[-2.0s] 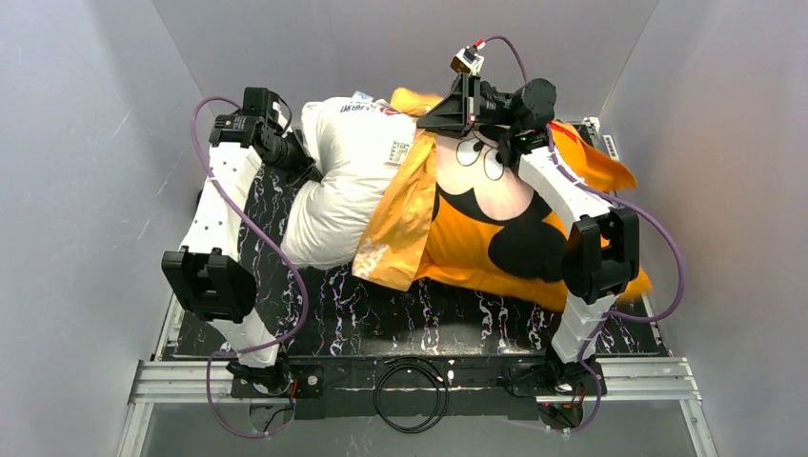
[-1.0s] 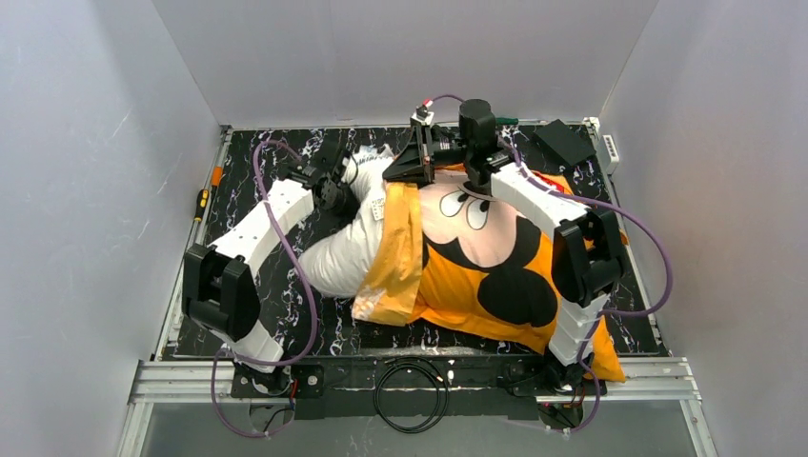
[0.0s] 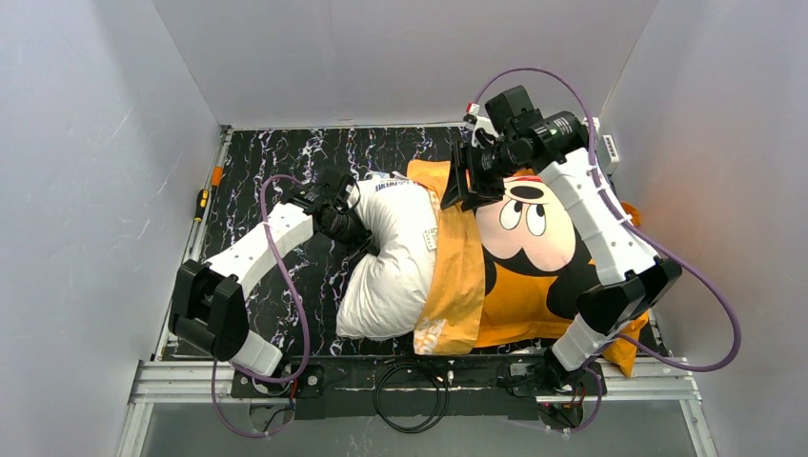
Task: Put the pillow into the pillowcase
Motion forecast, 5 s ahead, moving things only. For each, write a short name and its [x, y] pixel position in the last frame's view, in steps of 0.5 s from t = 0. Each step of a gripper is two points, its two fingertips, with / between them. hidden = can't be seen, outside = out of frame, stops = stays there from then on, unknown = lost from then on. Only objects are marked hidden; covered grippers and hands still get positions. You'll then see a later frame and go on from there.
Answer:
white pillow: [477, 260] [477, 260] [472, 252] [438, 199] [380, 137] [304, 166] [338, 181] [333, 181] [329, 185] [323, 198] [325, 193]
orange cartoon pillowcase: [520, 264] [520, 264] [516, 257] [483, 213] [417, 175] [294, 215] [310, 200] [317, 201] [316, 196] [313, 204] [315, 206]
robot's left gripper: [382, 259]/[382, 259] [382, 258]/[382, 258] [385, 249]/[386, 249] [393, 191]/[393, 191] [344, 62]/[344, 62] [361, 72]/[361, 72] [409, 177]/[410, 177] [373, 182]/[374, 182] [377, 196]/[377, 195] [382, 215]/[385, 215] [359, 190]/[381, 196]
robot's right gripper: [440, 206]/[461, 208] [436, 216]/[436, 216] [412, 197]/[412, 197] [364, 150]/[364, 150] [350, 82]/[350, 82] [341, 133]/[341, 133] [414, 197]/[414, 197] [427, 189]/[427, 189] [413, 150]/[413, 150] [394, 171]/[394, 171] [397, 173]/[397, 173]

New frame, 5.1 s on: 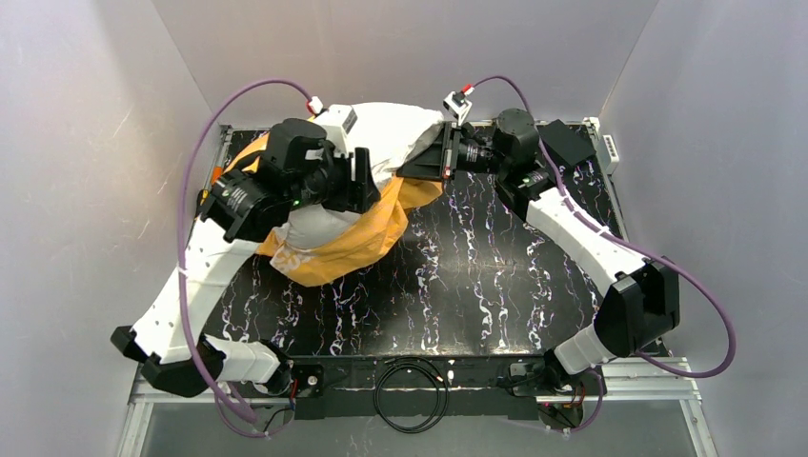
white pillow: [326, 192] [326, 190] [328, 197] [323, 214] [282, 238] [252, 252] [253, 252] [267, 252] [327, 252] [323, 252] [318, 246]
orange cartoon pillowcase: [316, 206] [314, 203] [315, 206] [314, 217] [265, 234] [229, 245] [228, 245] [240, 243] [295, 242] [293, 239] [287, 235]
robot's left gripper: [355, 187]/[376, 193] [392, 114]/[411, 122] [407, 153]/[409, 153] [381, 198]/[382, 199] [369, 201]/[370, 201] [323, 261]/[324, 262] [341, 238]/[343, 238] [361, 229]/[363, 229] [428, 216]/[429, 216] [423, 238]/[424, 238] [433, 222]/[433, 222]
robot's right gripper: [398, 169]/[398, 169] [402, 161]/[402, 161] [434, 174]/[434, 174] [450, 185]/[450, 185] [464, 171]/[464, 171] [515, 160]/[515, 160] [420, 254]/[438, 264] [351, 246]/[364, 251] [464, 218]/[464, 218] [483, 226]/[503, 232] [432, 248]/[437, 253]

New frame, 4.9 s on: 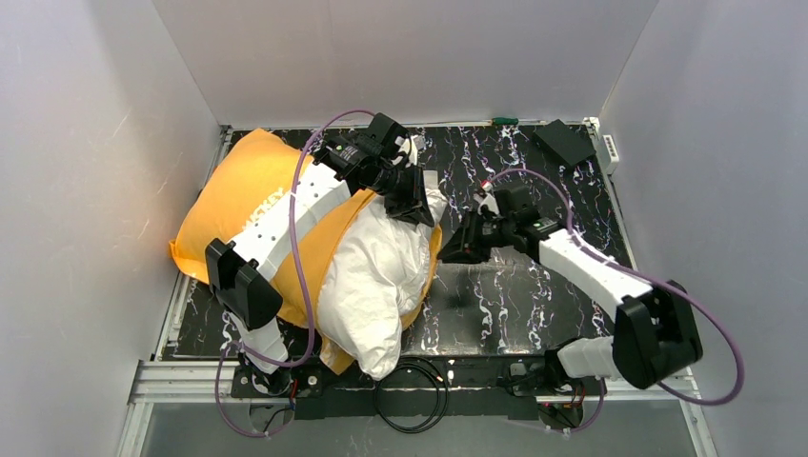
white pillow: [318, 246] [317, 244] [316, 242] [345, 247] [341, 242] [318, 232] [315, 223] [313, 220] [321, 218] [373, 208] [379, 199]
orange cartoon pillowcase: [288, 235] [285, 233] [282, 231] [318, 239] [315, 234] [288, 222] [280, 217] [274, 214] [283, 211] [348, 199] [362, 196]
robot's left gripper: [432, 223]/[432, 223] [434, 214]/[435, 214] [435, 208]/[435, 207] [430, 197]/[430, 197] [412, 206]/[412, 206] [414, 200]/[414, 200] [425, 179]/[425, 179] [425, 163]/[425, 163] [421, 161]/[421, 161] [406, 150]/[406, 150] [382, 136]/[382, 136]
robot's right gripper: [438, 254]/[444, 258] [415, 219]/[429, 231] [410, 218]/[410, 218] [472, 217]/[472, 217] [486, 223]/[489, 225] [460, 223]/[466, 227] [427, 198]/[429, 202] [405, 189]/[414, 201] [414, 184]/[414, 184] [481, 164]/[481, 164] [493, 141]/[493, 141]

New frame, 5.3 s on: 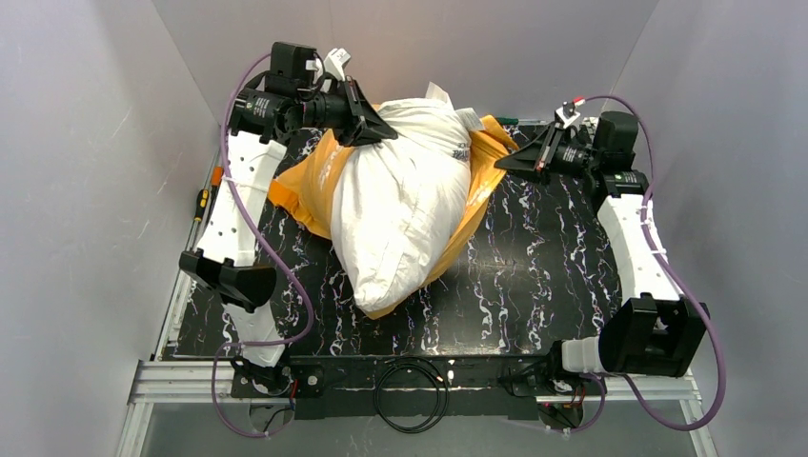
white pillow: [383, 192] [366, 191] [356, 184] [346, 173] stops
orange cartoon pillowcase: [372, 193] [355, 179] [340, 173] [328, 168] stops
robot's left gripper: [391, 134]/[391, 134] [416, 139]/[416, 139] [422, 135]/[422, 135] [421, 129]/[421, 129] [420, 123]/[420, 123] [420, 121]/[420, 120] [423, 121]/[423, 121] [422, 117]/[422, 116] stops
robot's right gripper: [498, 162]/[498, 162] [492, 171]/[503, 182] [418, 186]/[423, 192] [404, 167]/[410, 178] [404, 157]/[415, 170] [411, 158]/[424, 169] [421, 165]/[428, 170] [430, 166]/[447, 178] [443, 166]/[457, 177] [416, 167]/[432, 177] [410, 158]/[433, 172]

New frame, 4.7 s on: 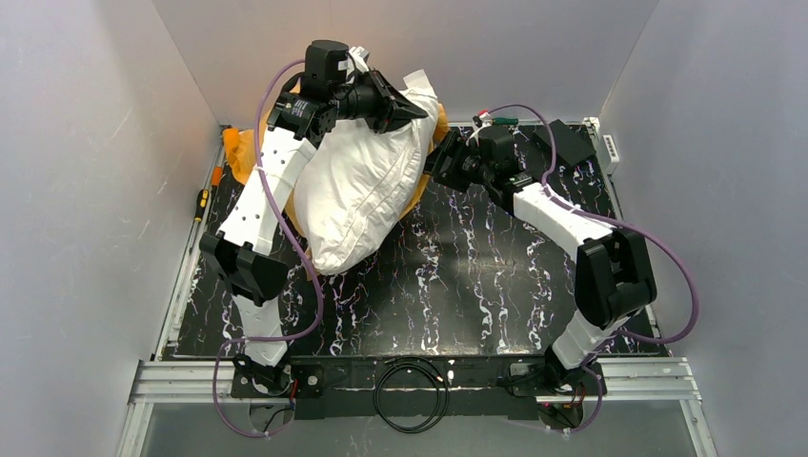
white pillow: [345, 172] [342, 169] [347, 173] [388, 179] [395, 168] [406, 162] [409, 159] [409, 165] [408, 172] [402, 172] [394, 167]
orange cartoon pillowcase: [327, 167] [325, 167] [332, 168] [395, 173] [416, 180] [426, 177] [427, 167] [427, 171] [427, 175] [422, 172] [416, 162]
robot's left gripper: [424, 114]/[424, 114] [423, 111]/[423, 111] [414, 118]/[414, 118] [379, 125]/[379, 125] [376, 88]/[376, 88] [393, 83]/[393, 83] [416, 81]/[416, 81] [418, 87]/[418, 87] [433, 111]/[433, 111] [429, 112]/[429, 112] [426, 115]/[426, 115]
robot's right gripper: [415, 166]/[434, 177] [399, 163]/[418, 173] [423, 174]/[423, 174] [485, 183]/[485, 183] [504, 180]/[504, 180] [518, 175]/[522, 176] [512, 169]/[534, 176] [502, 185]/[530, 200] [488, 162]/[500, 184] [495, 191]/[511, 210] [469, 205]/[472, 210]

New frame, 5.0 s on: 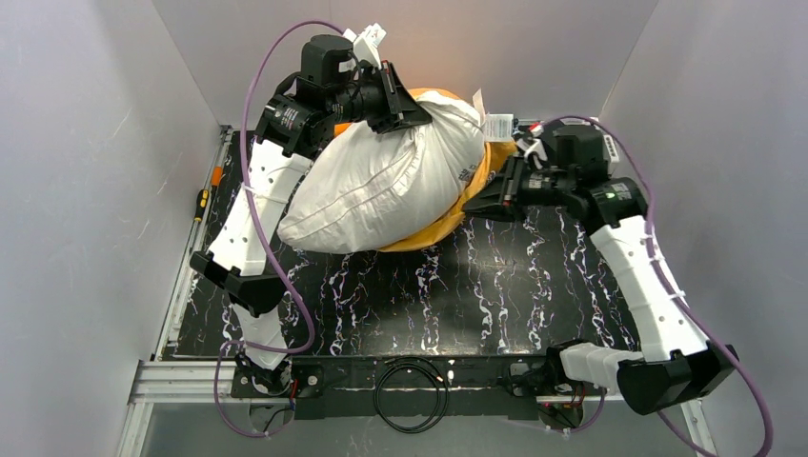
white pillow: [394, 167] [388, 159] [384, 157] [381, 151] [385, 154] [404, 163] [429, 185] [444, 213] [430, 200] [423, 182] [425, 181]
orange cartoon pillowcase: [415, 162] [408, 152] [403, 148] [399, 146] [409, 142] [437, 144] [455, 164] [449, 169] [437, 148] [437, 141] [440, 140]
robot's left gripper: [426, 115]/[426, 115] [425, 114]/[425, 114] [427, 112]/[427, 112] [427, 111]/[427, 111] [415, 120]/[415, 120] [371, 121]/[371, 121] [393, 126]/[395, 125] [460, 193]/[465, 194] [506, 302]/[511, 310] [439, 219]/[458, 228] [440, 212]/[451, 216]
robot's right gripper: [462, 206]/[465, 210] [439, 196]/[439, 196] [444, 180]/[458, 189] [434, 175]/[458, 190] [432, 187]/[432, 187] [491, 184]/[491, 184] [512, 265]/[512, 265] [499, 256]/[499, 256] [481, 226]/[481, 226] [485, 226]/[486, 226] [499, 229]/[499, 229]

